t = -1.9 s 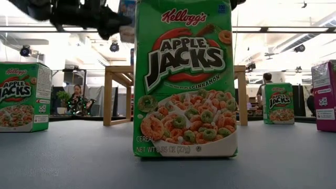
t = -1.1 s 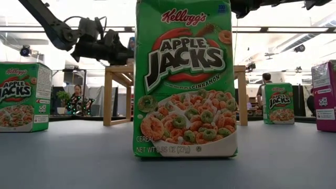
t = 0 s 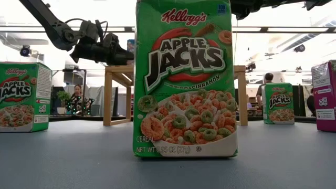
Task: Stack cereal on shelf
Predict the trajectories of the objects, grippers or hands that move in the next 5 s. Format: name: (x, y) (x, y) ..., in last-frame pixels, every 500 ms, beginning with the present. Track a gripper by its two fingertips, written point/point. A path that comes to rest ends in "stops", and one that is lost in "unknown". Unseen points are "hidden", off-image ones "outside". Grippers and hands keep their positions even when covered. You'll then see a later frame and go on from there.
robot's left gripper: (136, 62)/(135, 56) (127, 51)/(126, 45) (113, 48)/(113, 42) (120, 45)/(117, 37) (127, 56)/(125, 48) (128, 59)/(126, 52) (128, 62)/(127, 56) (126, 63)/(126, 57) (110, 51)/(108, 44) (100, 46)/(95, 36) (78, 26)/(71, 13)
robot's right gripper: outside outside (212, 3)/(209, 11) (204, 12)/(201, 18) (204, 10)/(202, 16) (204, 11)/(202, 17) (204, 12)/(202, 18) (204, 12)/(202, 18) (211, 16)/(209, 23) (203, 35)/(202, 40) (202, 29)/(200, 34)

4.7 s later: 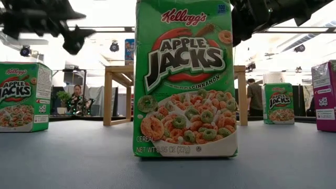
blue Rice Krispies box: hidden hidden hidden hidden hidden hidden hidden (10, 18) (55, 18) (103, 22) (113, 31)
robot's left gripper: (94, 31)/(86, 17) (72, 25)/(64, 11) outside outside outside outside outside outside outside (105, 19)/(101, 16) (119, 26)/(117, 24)
robot's right gripper: (202, 30)/(201, 36) (202, 26)/(200, 32) (206, 13)/(201, 22) (204, 19)/(199, 27) (205, 22)/(200, 29) stops

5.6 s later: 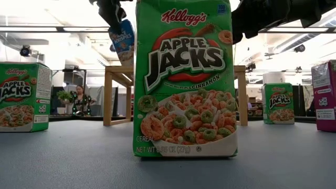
blue Rice Krispies box: (124, 43) (132, 46) (130, 47) (127, 49) (126, 50) (126, 50) (126, 50) (127, 50) (129, 49) stops
robot's left gripper: (121, 35)/(118, 34) (123, 37)/(120, 35) (120, 39)/(117, 37) (116, 32)/(114, 30) (115, 32)/(113, 30) (111, 26)/(110, 23) (114, 40)/(114, 39) (118, 47)/(118, 45) (120, 48)/(119, 45) (120, 47)/(119, 43) (109, 50)/(108, 47)

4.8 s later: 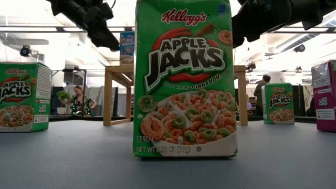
robot's left gripper: (118, 49)/(117, 44) (96, 47)/(95, 43) (99, 32)/(95, 24) (105, 27)/(99, 18) (109, 37)/(103, 29) (113, 41)/(108, 34) stops
robot's right gripper: (207, 27)/(202, 34) (207, 27)/(202, 34) (207, 39)/(205, 45) (197, 56)/(196, 62) (187, 69)/(187, 74) (187, 67)/(187, 76) (186, 67)/(187, 76) (187, 68)/(189, 77) (183, 64)/(186, 70) (174, 65)/(178, 68) (162, 90)/(166, 89)

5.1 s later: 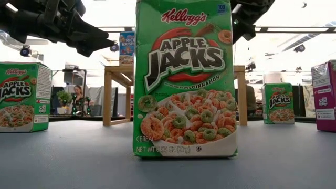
robot's left gripper: (113, 44)/(108, 37) (113, 44)/(108, 37) (113, 44)/(108, 37) (113, 44)/(108, 37) (113, 43)/(108, 36) (115, 32)/(110, 25) (114, 38)/(109, 32) (113, 43)/(108, 36) (113, 43)/(108, 37) (113, 43)/(108, 37) (116, 48)/(110, 40)
robot's right gripper: (163, 89)/(167, 88) (170, 79)/(172, 80) (170, 49)/(170, 53) (178, 8)/(178, 13) (177, 22)/(177, 25) (176, 36)/(176, 38) (177, 50)/(177, 52) (177, 51)/(176, 53) (178, 46)/(178, 49) (188, 40)/(188, 43) (186, 35)/(184, 39)

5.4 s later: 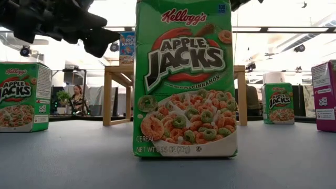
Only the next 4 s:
robot's left gripper: (119, 37)/(107, 25) (140, 43)/(123, 27) (164, 81)/(156, 76) (158, 73)/(148, 65) (148, 59)/(137, 48) (149, 66)/(138, 56) stops
robot's right gripper: (188, 17)/(186, 24) (197, 19)/(195, 27) (197, 19)/(195, 26) (197, 20)/(195, 27) (201, 28)/(196, 36) (206, 68)/(199, 74) (215, 83)/(203, 88) (221, 72)/(205, 80) (254, 76)/(227, 88)

